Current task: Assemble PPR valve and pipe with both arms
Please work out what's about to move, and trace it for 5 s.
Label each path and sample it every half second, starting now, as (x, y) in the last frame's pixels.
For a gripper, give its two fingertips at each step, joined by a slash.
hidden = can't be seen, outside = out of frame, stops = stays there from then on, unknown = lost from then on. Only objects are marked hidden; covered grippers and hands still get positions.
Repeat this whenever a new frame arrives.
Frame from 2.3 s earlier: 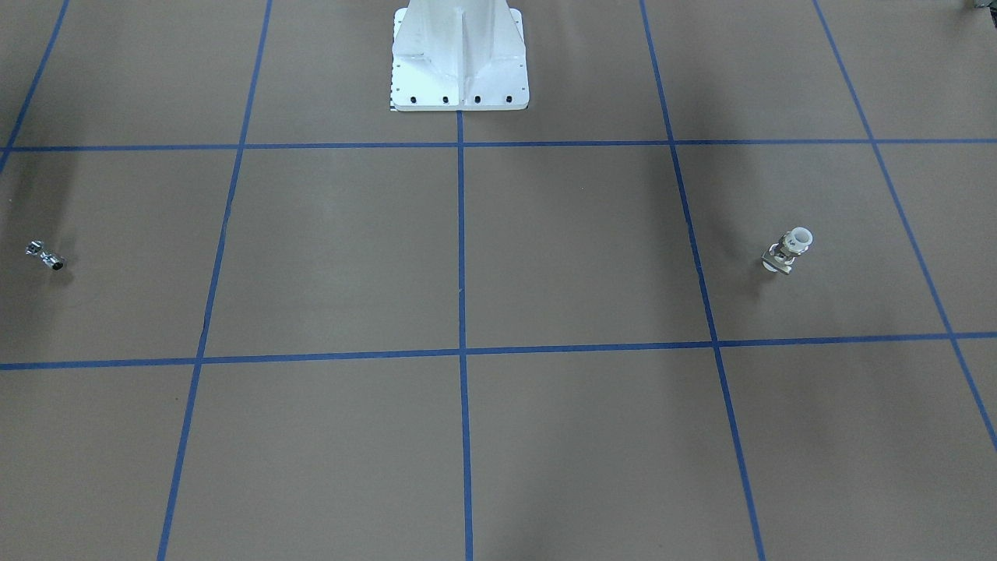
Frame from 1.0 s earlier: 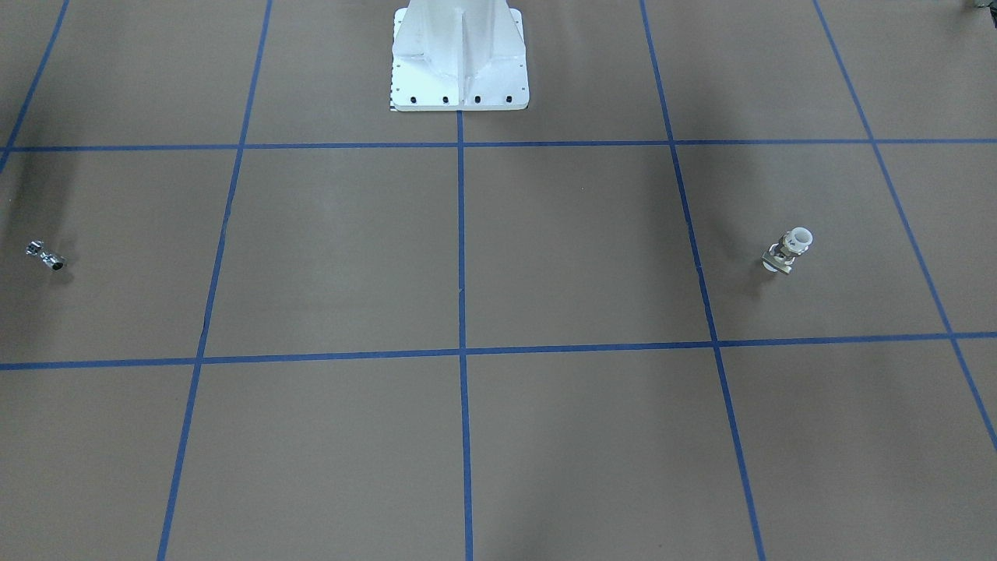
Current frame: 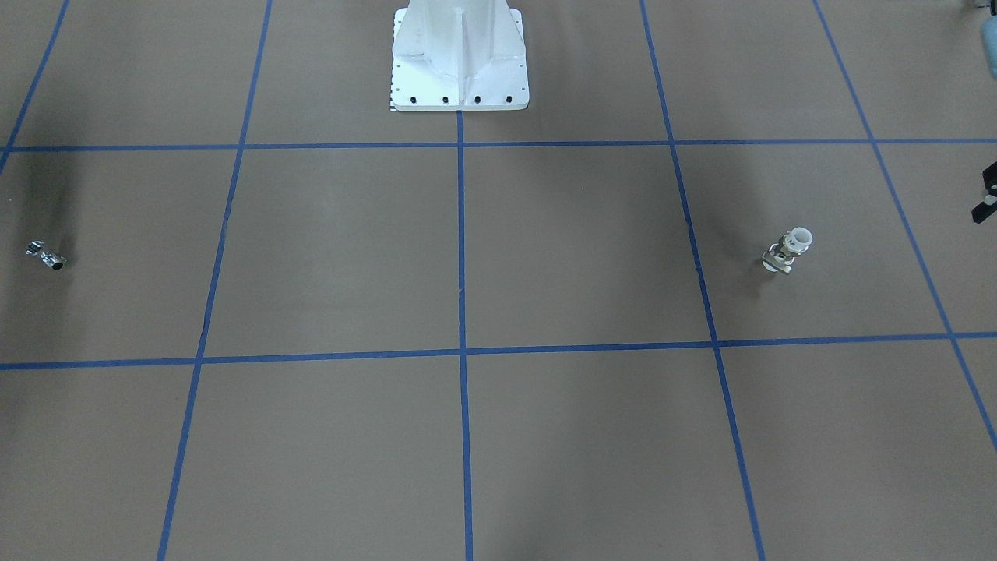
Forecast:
white PPR valve: (788, 249) (788, 249) (788, 249) (788, 249) (788, 249) (788, 249) (788, 249) (788, 249) (758, 259) (724, 270) (631, 269)
robot's left gripper: outside/(981, 218) (911, 248)/(853, 222) (829, 253)/(774, 237) (817, 249)/(763, 234) (819, 250)/(765, 236) (819, 253)/(769, 241) (814, 257)/(771, 246) (804, 257)/(777, 250) (792, 259)/(765, 252) (741, 276)/(712, 269) (601, 270)/(573, 266)

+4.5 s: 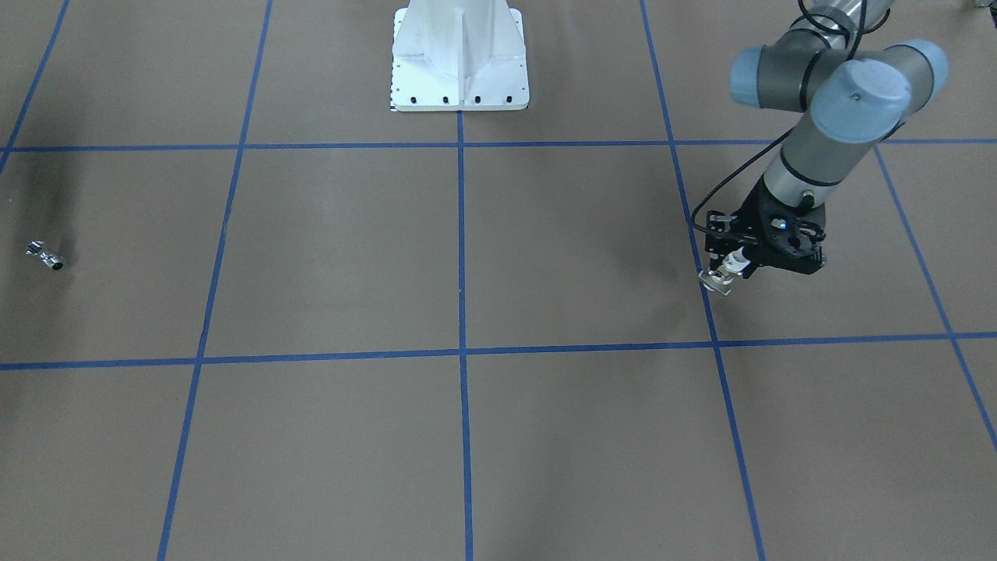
white PPR valve: (726, 270) (633, 269) (539, 268) (470, 268) (464, 267) (458, 267) stops
robot's left gripper: (742, 276)/(714, 269) (603, 270)/(576, 266) (516, 278)/(488, 279) (482, 268)/(455, 273) (474, 268)/(447, 273) (475, 269)/(448, 274) (484, 267)/(441, 273) (511, 232)/(450, 232) (691, 188)/(623, 174) outside/(931, 175) outside
robot's right gripper: outside outside outside outside outside outside outside outside outside outside (7, 217)/outside

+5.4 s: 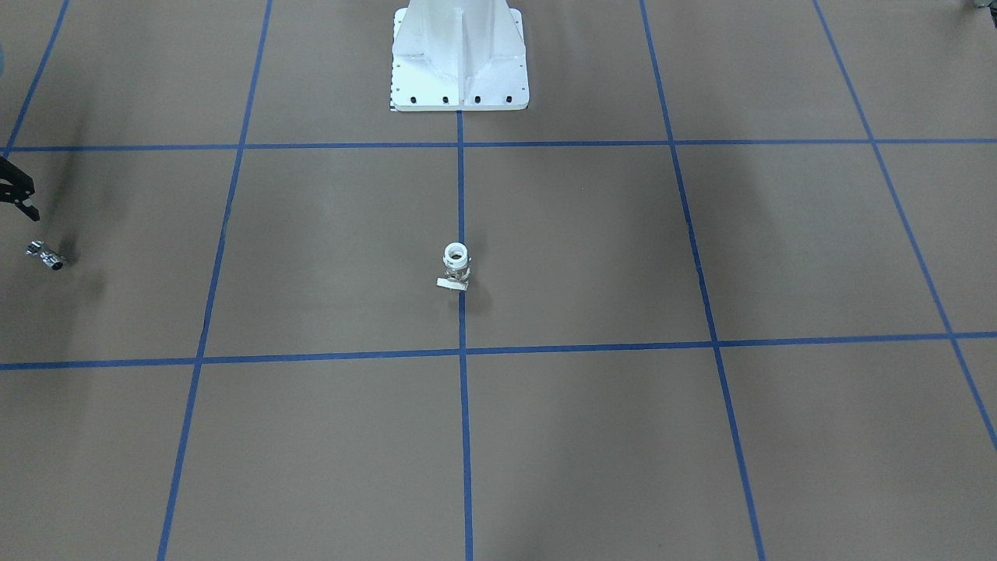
small chrome pipe fitting: (45, 254) (45, 254) (45, 254) (45, 254) (47, 256) (50, 257) (56, 260) (72, 265) (123, 264) (231, 254) (338, 245)
robot's right gripper: (34, 219)/outside (53, 235)/outside (65, 236)/(14, 258) (61, 240)/(24, 257) (58, 242)/(27, 256) (52, 247)/(35, 255) (62, 253)/(45, 261) (83, 264)/(66, 271) (117, 249)/(98, 256) (243, 239)/(223, 243) (371, 227)/(352, 223)

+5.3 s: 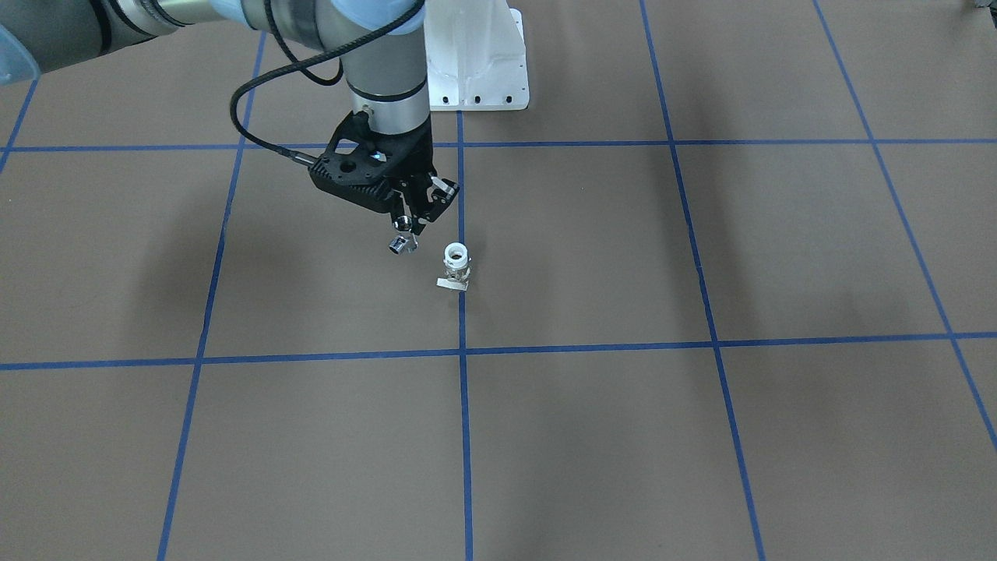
small chrome pipe fitting: (405, 238) (444, 233) (449, 236) (450, 241) stops
robot's right gripper: (417, 231)/(400, 225) (457, 229)/(442, 221) (473, 246)/(457, 239) (472, 247)/(457, 240) (464, 241)/(448, 234) stops

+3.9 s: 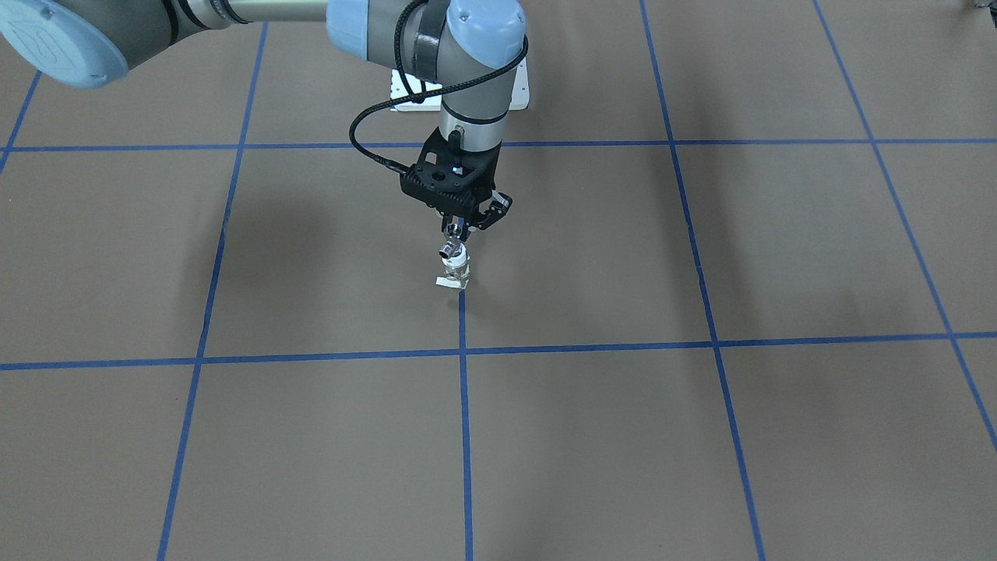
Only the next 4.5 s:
robot's right gripper: (463, 238)/(447, 232) (464, 240)/(449, 234) (467, 243)/(445, 235) (483, 247)/(426, 229) (419, 283)/(353, 267) (200, 325)/(118, 323) outside outside outside outside

